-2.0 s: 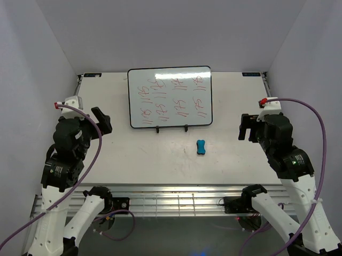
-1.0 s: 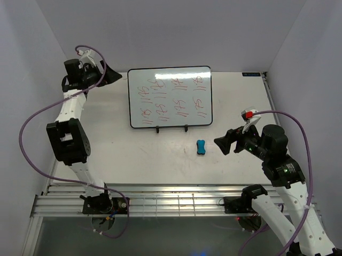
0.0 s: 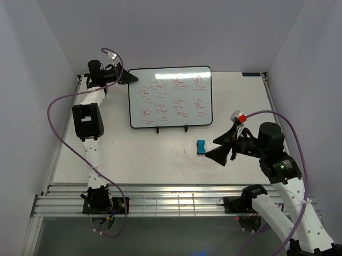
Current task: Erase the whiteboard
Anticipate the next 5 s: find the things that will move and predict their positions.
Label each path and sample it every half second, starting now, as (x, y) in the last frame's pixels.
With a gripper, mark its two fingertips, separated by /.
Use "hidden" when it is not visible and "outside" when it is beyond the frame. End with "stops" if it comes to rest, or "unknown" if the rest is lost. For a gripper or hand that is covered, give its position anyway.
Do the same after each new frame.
whiteboard: (170, 97) (170, 97) (171, 97) (171, 95) (169, 90) (172, 85) (181, 83) (188, 78) (172, 90) (152, 121) (143, 148)
robot's left gripper: (138, 80)/(138, 79) (138, 79)/(138, 79) (138, 79)/(138, 79) (139, 75)/(139, 75) (138, 66)/(138, 66) (150, 50)/(150, 50) (165, 46)/(165, 46) (169, 36)/(169, 37) (153, 39)/(154, 39) (138, 91)/(138, 91) (130, 100)/(131, 100)
robot's right gripper: (205, 153)/(212, 141) (205, 153)/(213, 143) (208, 150)/(218, 140) (210, 149)/(222, 140) (212, 149)/(223, 139) (212, 148)/(224, 139) (213, 148)/(225, 139) (215, 148)/(227, 139) (219, 147)/(233, 137) (215, 145)/(227, 138) (215, 139)/(231, 139)

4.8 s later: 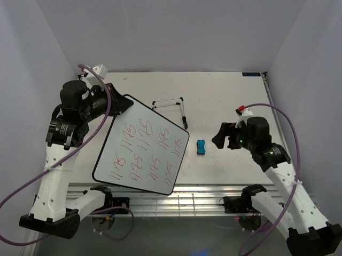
whiteboard: (141, 148) (146, 149) (147, 151) (150, 151) (152, 151) (152, 152) stops
blue eraser: (201, 147) (201, 147) (201, 147) (201, 147) (202, 147) (192, 142) (153, 137) (132, 141) (146, 135) (135, 135) (141, 134)
robot's left gripper: (132, 101)/(133, 101) (130, 103)/(131, 103) (127, 108)/(127, 107) (125, 110)/(126, 109) (124, 112)/(125, 111) (125, 114)/(126, 113) (125, 115)/(126, 115) stops
robot's right gripper: (213, 139)/(228, 138) (210, 140)/(227, 140) (200, 147)/(215, 145) (197, 146)/(209, 145) (199, 147)/(205, 147) (197, 144)/(202, 143) (144, 136)/(148, 133) (126, 145)/(130, 141) (145, 137)/(149, 134) (135, 133)/(139, 130) (132, 138)/(136, 135)

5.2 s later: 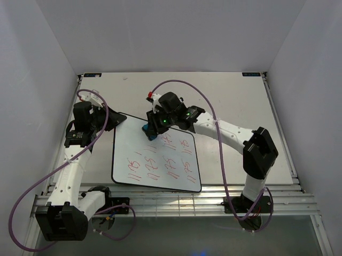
blue eraser: (150, 132) (156, 137) (138, 151) (160, 148) (157, 144) (155, 140) (170, 136) (164, 134) (186, 142) (185, 146) (177, 148)
robot's right gripper: (147, 134)/(151, 132) (157, 135)/(161, 134) (127, 156)/(130, 152) (164, 149)/(168, 147) (147, 146)/(150, 143) (159, 139)/(162, 138) (174, 139)/(178, 139) (149, 134)/(152, 132) (187, 145)/(191, 145) (166, 149)/(169, 148) (176, 150)/(179, 149)

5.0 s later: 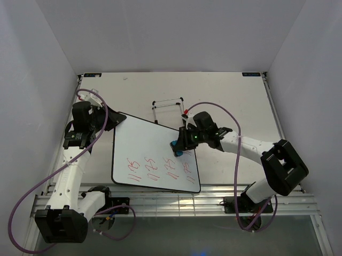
blue eraser: (176, 148) (191, 152) (166, 138) (189, 146) (179, 147) (151, 158) (159, 165) (140, 164) (169, 162) (150, 166) (131, 171)
robot's right gripper: (173, 150)/(177, 149) (191, 154)/(195, 154) (162, 137)/(165, 136) (188, 147)/(192, 147) (171, 148)/(174, 146) (120, 161)/(124, 158) (164, 168)/(168, 165) (130, 167)/(134, 163) (175, 164)/(179, 162) (137, 169)/(140, 166) (135, 173)/(139, 169)

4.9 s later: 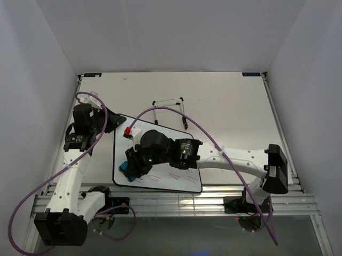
blue eraser: (128, 171) (142, 169) (125, 171) (138, 165) (137, 165) (150, 177) (129, 178) (152, 176) (127, 168) (157, 166) (168, 170)
robot's right gripper: (126, 173)/(129, 169) (165, 174)/(170, 171) (122, 172)/(125, 168) (147, 167)/(151, 164) (130, 168)/(134, 164) (150, 179)/(154, 175) (121, 182)/(124, 177) (154, 178)/(157, 174) (120, 170)/(123, 166) (170, 168)/(174, 166) (163, 169)/(166, 167)

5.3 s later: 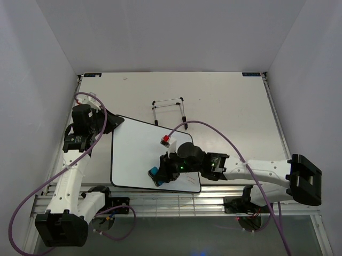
blue eraser: (157, 176) (181, 171) (184, 169) (182, 169) (184, 167) (184, 164) (181, 164) (177, 170) (185, 169) (186, 168) (188, 168)
robot's right gripper: (154, 178)/(157, 175) (182, 172)/(185, 171) (186, 170)/(190, 170) (161, 177)/(165, 175) (192, 171)/(195, 170) (167, 162)/(171, 161) (187, 163)/(191, 162) (164, 172)/(167, 170) (183, 171)/(187, 170) (184, 171)/(188, 170) (167, 167)/(171, 165)

